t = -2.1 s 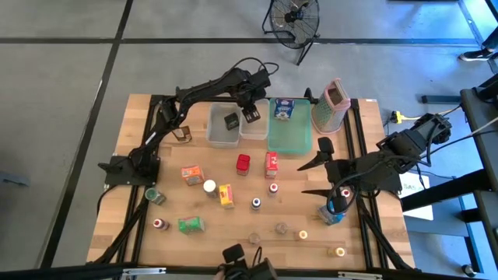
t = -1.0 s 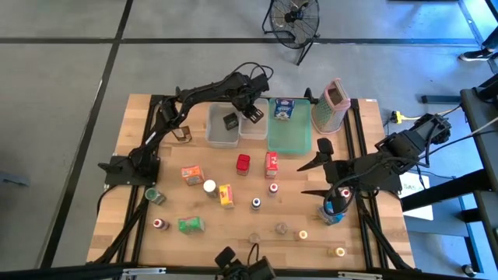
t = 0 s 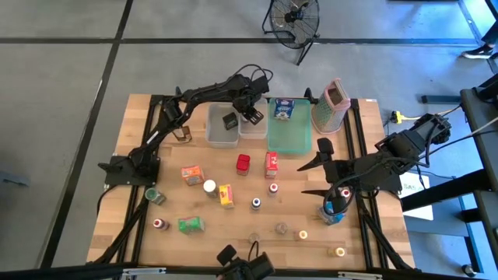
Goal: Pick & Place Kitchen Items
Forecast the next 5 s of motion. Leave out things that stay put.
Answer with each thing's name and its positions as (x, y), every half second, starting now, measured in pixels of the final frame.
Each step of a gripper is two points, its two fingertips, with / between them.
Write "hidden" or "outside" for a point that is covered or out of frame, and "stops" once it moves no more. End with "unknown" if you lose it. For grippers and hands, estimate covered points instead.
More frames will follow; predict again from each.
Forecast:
robot's left gripper: (243, 112)/(248, 117) (244, 112)/(249, 117) (243, 107)/(249, 113) (240, 103)/(246, 110) (227, 100)/(232, 109) (215, 107)/(220, 117) (212, 117)/(217, 128) (212, 118)/(216, 131) (212, 120)/(214, 133) (204, 122)/(204, 135) (194, 131)/(194, 144)
robot's right gripper: (302, 192)/(298, 171) (302, 192)/(298, 171) (302, 192)/(298, 171) (302, 192)/(298, 171) (300, 189)/(299, 169) (305, 186)/(306, 168) (307, 191)/(310, 170) (321, 200)/(329, 181) (331, 211)/(342, 193) (330, 215)/(342, 198) (330, 214)/(341, 197)

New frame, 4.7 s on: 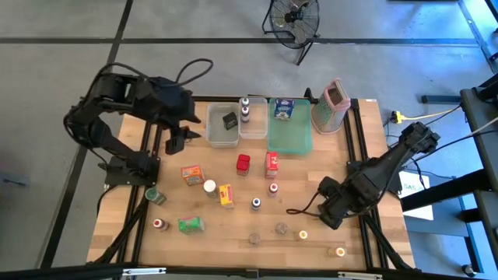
light blue box: hidden hidden (332, 212) (334, 207) (336, 202) (330, 179) (319, 143) (308, 107) (303, 104) (300, 105) (298, 106)
robot's left gripper: (200, 124)/(200, 137) (195, 138)/(195, 151) (194, 143)/(193, 156) (193, 143)/(193, 155) (189, 144)/(188, 156) (198, 144)/(198, 156) (211, 135)/(211, 147) (226, 145)/(227, 157) (225, 147)/(224, 160) (222, 150)/(220, 163) (215, 151)/(213, 164)
robot's right gripper: (331, 214)/(343, 197) (328, 217)/(339, 200) (325, 219)/(335, 203) (323, 219)/(331, 208) (326, 209)/(328, 206) (312, 154)/(313, 150) (310, 119)/(310, 115) (309, 110)/(309, 106) (305, 106)/(305, 103) (301, 104)/(301, 101) (299, 106)/(299, 103)

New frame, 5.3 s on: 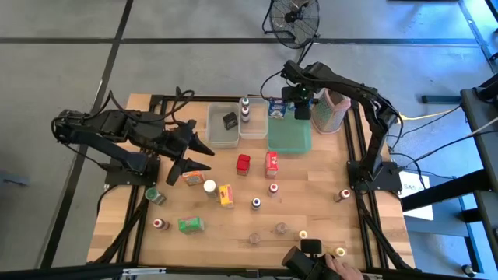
robot's left gripper: (214, 155)/(211, 168) (214, 155)/(211, 168) (215, 155)/(211, 168) (214, 154)/(211, 167) (212, 143)/(211, 155) (220, 151)/(217, 167) (222, 138)/(223, 154) (238, 152)/(225, 164) (247, 155)/(232, 158) (249, 157)/(233, 159) (258, 156)/(243, 160)
robot's right gripper: (298, 106)/(298, 103) (298, 110)/(298, 106) (297, 110)/(297, 102) (296, 103)/(297, 94) (297, 102)/(299, 93) (297, 129)/(298, 119) (296, 159)/(299, 148) (292, 199)/(294, 188) (293, 222)/(292, 210) (294, 222)/(293, 209) (293, 218)/(292, 205)

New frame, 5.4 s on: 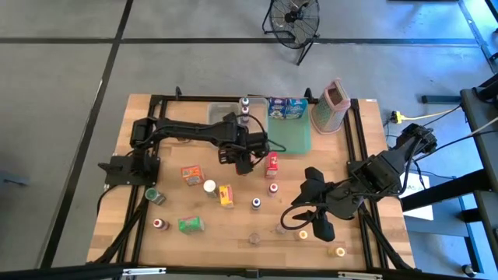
red-lidded spice tin: (243, 164) (243, 164) (243, 164) (243, 164) (243, 164) hidden hidden (232, 162) (226, 152) (222, 140) (221, 129)
robot's left gripper: (256, 156)/(241, 159) (250, 161)/(235, 161) (250, 164)/(235, 164) (248, 164)/(233, 165) (250, 164)/(235, 165) (248, 165)/(237, 166) (248, 164)/(237, 167) (242, 159)/(232, 163) (230, 148)/(220, 154) (218, 119)/(213, 129) (219, 114)/(217, 123)
robot's right gripper: (293, 218)/(292, 205) (293, 218)/(292, 205) (292, 216)/(291, 204) (290, 213)/(289, 200) (290, 212)/(289, 199) (287, 207)/(287, 194) (287, 207)/(286, 194) (286, 206)/(286, 193) (285, 207)/(284, 194) (284, 203)/(283, 190) (285, 193)/(284, 180)

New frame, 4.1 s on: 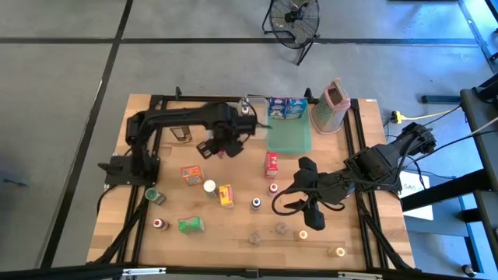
red-lidded spice tin: (223, 149) (222, 137) (221, 126) (219, 119) (219, 118) (218, 117) (218, 116) (214, 115) (216, 114) (218, 115) (220, 118)
robot's left gripper: (227, 142)/(218, 149) (218, 117)/(213, 127) (220, 115)/(218, 125) (218, 118)/(217, 127) (218, 120)/(218, 128) (220, 116)/(220, 125) (219, 115)/(218, 124) (214, 113)/(213, 121) (216, 111)/(216, 120) (222, 113)/(221, 122) (223, 114)/(222, 123)
robot's right gripper: (285, 206)/(284, 193) (284, 203)/(283, 190) (286, 191)/(284, 179) (289, 191)/(286, 179) (291, 192)/(289, 180) (293, 193)/(290, 181) (294, 192)/(292, 180) stops

